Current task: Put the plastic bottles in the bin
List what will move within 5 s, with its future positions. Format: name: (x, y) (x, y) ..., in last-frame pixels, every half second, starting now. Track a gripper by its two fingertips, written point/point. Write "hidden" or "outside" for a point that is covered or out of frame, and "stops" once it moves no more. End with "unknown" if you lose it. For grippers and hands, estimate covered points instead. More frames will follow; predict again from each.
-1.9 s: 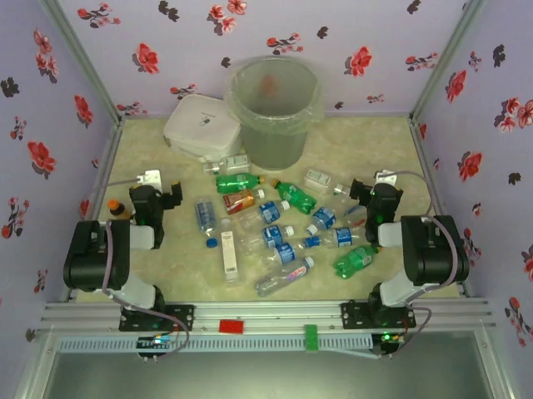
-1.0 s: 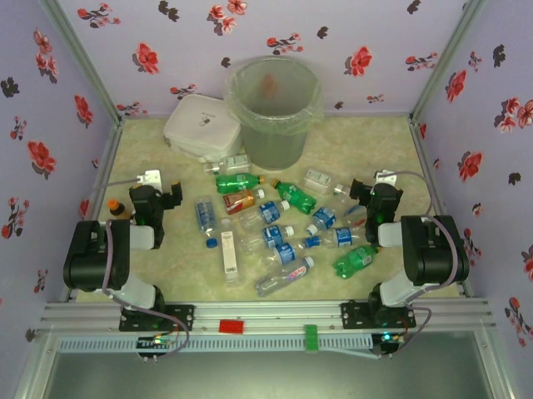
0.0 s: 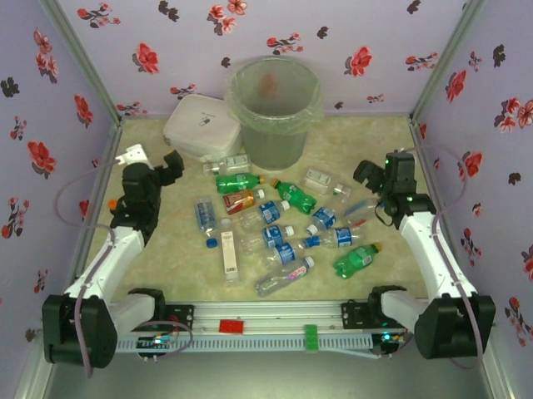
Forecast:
green bottle with yellow cap: (356, 260) (356, 260) (359, 263) (358, 259) (350, 170) (306, 85) (275, 100) hidden hidden hidden hidden
small clear bottle with blue cap: (207, 220) (207, 220) (207, 220) (207, 220) (207, 220) (207, 220) (207, 220) (207, 220) (207, 220) (206, 219) (203, 210)
robot's left gripper: (143, 164)/(171, 152) (219, 177)/(246, 176) (221, 177)/(249, 177) (209, 175)/(238, 173) (171, 178)/(196, 167) (166, 191)/(191, 178) (166, 194)/(191, 181) (171, 199)/(196, 188) (188, 210)/(215, 202) (188, 218)/(215, 209) (192, 219)/(209, 213)
robot's right gripper: (365, 169)/(392, 184) (362, 232)/(384, 251) (355, 250)/(370, 268) (356, 246)/(366, 259) (341, 159)/(355, 167) (296, 65)/(310, 71) (265, 85)/(287, 92) (286, 67)/(317, 74) (342, 137)/(375, 147) (345, 183)/(375, 194) (341, 196)/(370, 206)

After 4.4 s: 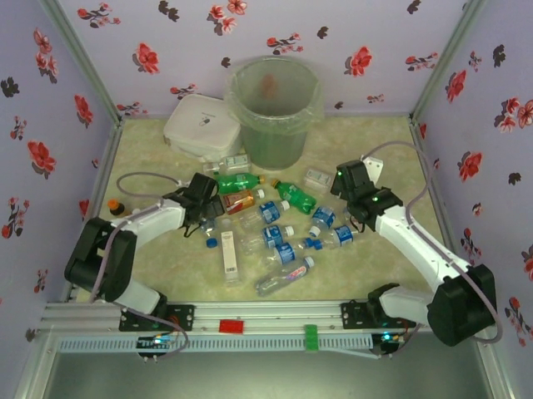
small clear bottle with blue cap: (207, 220) (204, 212) (201, 203) (198, 195) (223, 131) (248, 100) (272, 90) hidden hidden hidden hidden
robot's left gripper: (187, 217)/(215, 207) (191, 220)/(210, 213) (194, 215)/(208, 210) (187, 185)/(201, 180) (207, 113)/(224, 110) (258, 62)/(274, 65) (272, 76)/(286, 80) (263, 74)/(292, 80) (234, 83)/(267, 92) (210, 174)/(238, 174) (214, 185)/(240, 179)
robot's right gripper: (345, 181)/(376, 191) (341, 193)/(371, 202) (340, 204)/(368, 216) (333, 211)/(360, 222) (330, 209)/(356, 220) (328, 209)/(354, 220) (330, 209)/(357, 221) (338, 208)/(365, 220) (355, 208)/(380, 226) (355, 201)/(376, 222) (355, 195)/(370, 215)

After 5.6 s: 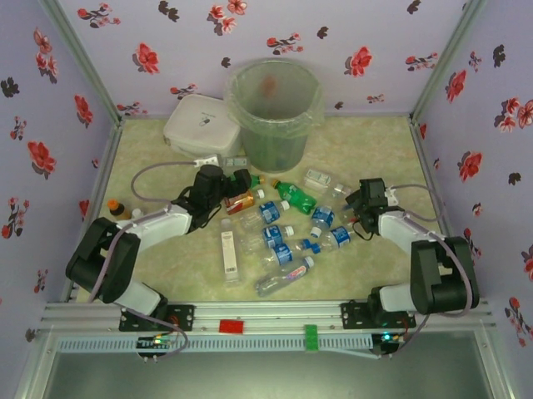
square clear bottle with blue cap: (362, 209) (361, 206) (364, 198) (367, 190) (365, 201) (365, 204) (372, 176) (341, 86) (286, 74) hidden hidden
robot's left gripper: (220, 181)/(245, 173) (210, 181)/(236, 174) (197, 189)/(222, 180) (191, 187)/(216, 177) (187, 191)/(212, 181) (185, 193)/(211, 182) (172, 196)/(197, 183) (177, 199)/(200, 186) (178, 200)/(201, 186) (175, 205)/(199, 191) (187, 198)/(214, 189)
robot's right gripper: (356, 200)/(368, 218) (356, 199)/(364, 211) (356, 189)/(365, 197) (359, 172)/(369, 179) (358, 201)/(368, 208) (354, 202)/(370, 214) (364, 173)/(374, 180) (330, 94)/(340, 100) (277, 80)/(288, 85) (262, 75)/(287, 84) (307, 111)/(338, 119)

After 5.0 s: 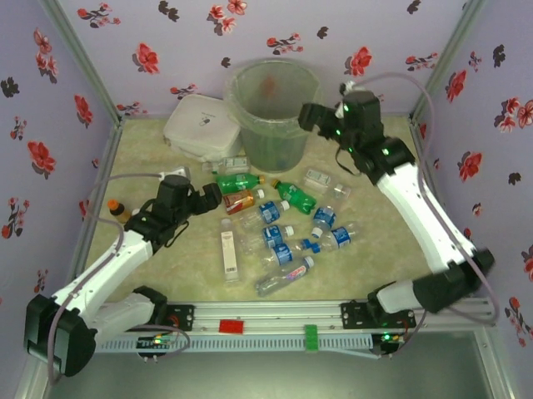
clear bottle with long white label: (229, 253) (229, 253) (228, 253) (228, 253) (223, 252) (204, 236) (201, 174) (218, 102) (257, 59) (271, 89) (270, 117)
robot's left gripper: (187, 198)/(214, 189) (195, 214)/(226, 208) (208, 242)/(239, 238) (208, 256)/(239, 254) (205, 260)/(232, 258) (195, 255)/(211, 249) (183, 209)/(197, 202) (212, 109)/(228, 107) (252, 64)/(267, 65) (262, 91)/(281, 92) (259, 85)/(286, 88)
robot's right gripper: (307, 110)/(337, 118) (329, 190)/(357, 201) (332, 205)/(359, 218) (330, 202)/(357, 215) (329, 201)/(355, 214) (327, 199)/(353, 211) (322, 197)/(348, 209) (316, 194)/(343, 204) (319, 191)/(346, 201) stops

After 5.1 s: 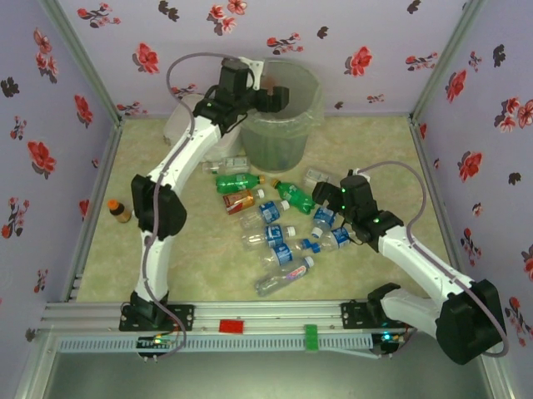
bottle with blue label and blue cap: (337, 238) (337, 238) (337, 238) (338, 237) (340, 237) (326, 176) (310, 99) (280, 84) (268, 103) hidden hidden
robot's left gripper: (259, 90)/(285, 93) (227, 113)/(256, 120) (200, 182)/(228, 179) (204, 184)/(230, 177) (200, 189)/(225, 179) (195, 193)/(218, 182) (180, 200)/(204, 188) (171, 204)/(194, 191) (176, 205)/(198, 193) (189, 198)/(212, 193) (230, 210)/(253, 218)
robot's right gripper: (321, 189)/(347, 199) (329, 195)/(356, 207) (334, 215)/(359, 233) (333, 226)/(349, 244) (335, 227)/(345, 238) (336, 175)/(348, 182) (304, 91)/(317, 95) (272, 66)/(283, 70) (260, 71)/(285, 80) (285, 70)/(315, 76) (325, 147)/(355, 156)

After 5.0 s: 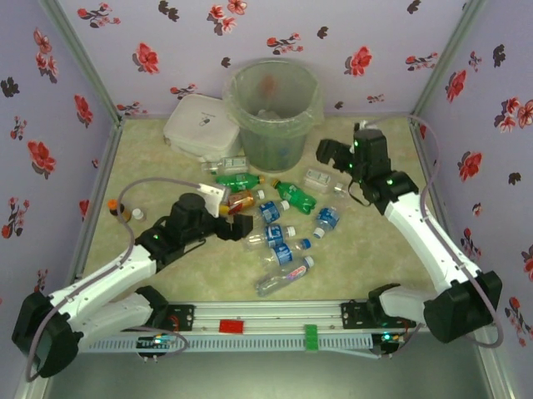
tall clear bottle with red logo: (284, 276) (284, 276) (284, 276) (285, 274) (285, 271) (288, 265) (283, 220) (269, 130) (267, 77) (276, 94) (286, 111)
robot's left gripper: (229, 209)/(253, 217) (249, 251)/(270, 268) (254, 267)/(275, 285) (260, 273)/(276, 289) (265, 276)/(274, 287) (268, 273)/(274, 283) (270, 237)/(279, 245) (261, 140)/(272, 144) (262, 80)/(274, 83) (264, 94)/(275, 97) (255, 94)/(280, 100)
robot's right gripper: (325, 146)/(354, 154) (337, 195)/(362, 210) (343, 189)/(368, 205) (350, 189)/(376, 205) (351, 191)/(377, 207) (352, 190)/(378, 206) (351, 187)/(376, 203) (341, 187)/(366, 202) stops

